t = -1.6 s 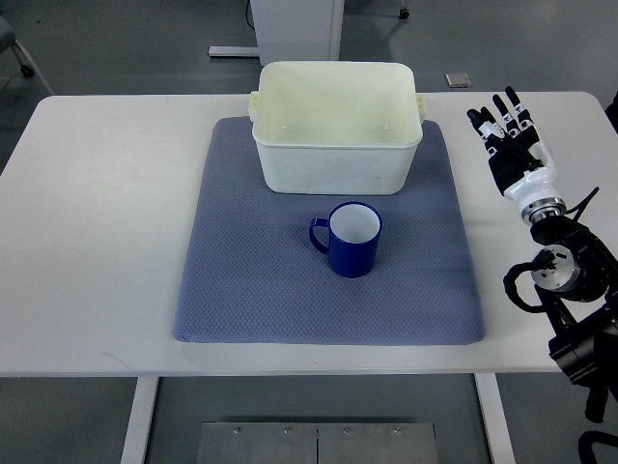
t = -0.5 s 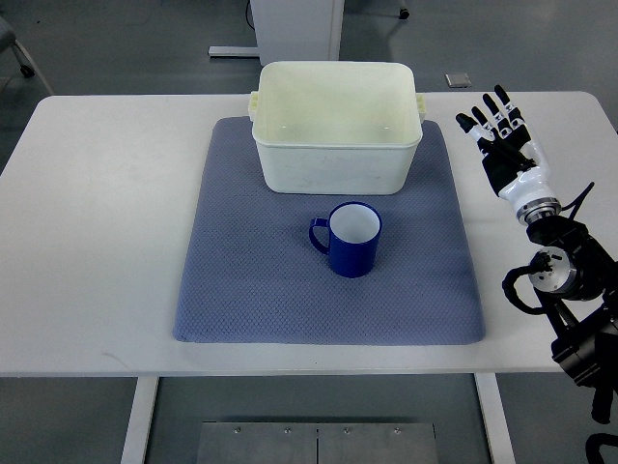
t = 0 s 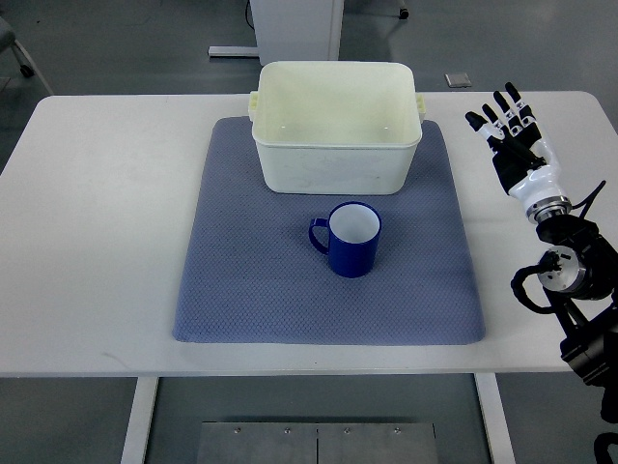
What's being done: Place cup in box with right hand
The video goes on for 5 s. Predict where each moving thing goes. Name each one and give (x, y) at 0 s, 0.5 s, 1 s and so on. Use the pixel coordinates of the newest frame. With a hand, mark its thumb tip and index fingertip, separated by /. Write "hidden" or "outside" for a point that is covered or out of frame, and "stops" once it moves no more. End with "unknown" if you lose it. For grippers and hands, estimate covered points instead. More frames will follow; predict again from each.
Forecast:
right robot hand: (469, 115)/(509, 84) (481, 103)/(522, 67) (481, 93)/(523, 48) (442, 93)/(473, 20) (396, 132)/(413, 39) (363, 188)/(366, 91) (355, 220)/(353, 127) (355, 237)/(354, 150) (338, 249)/(339, 164) (325, 261)/(327, 177) (326, 259)/(327, 186)

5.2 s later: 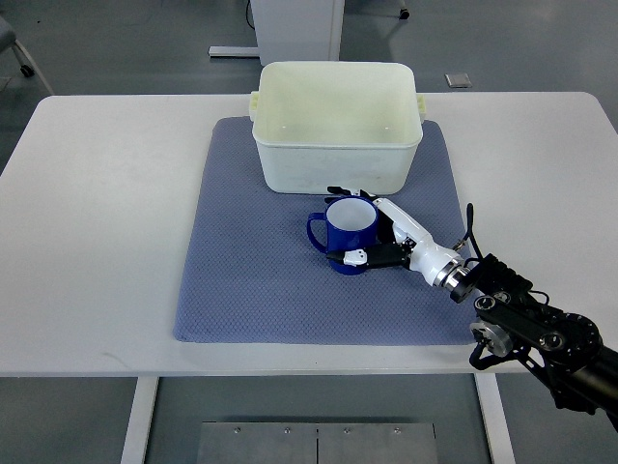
blue mug: (349, 234) (350, 228) (397, 191) (432, 127) (401, 74) (378, 80) (363, 95) (363, 115) (369, 145) (370, 150) (370, 150)
right robot hand: (328, 255)/(328, 188) (330, 244)/(328, 190) (377, 210)/(372, 153) (408, 149)/(404, 85) (374, 94)/(373, 27) (351, 94)/(358, 39) (336, 106)/(348, 57) (335, 112)/(360, 45) (339, 106)/(372, 27) (404, 91)/(440, 31) (464, 86)/(503, 49)

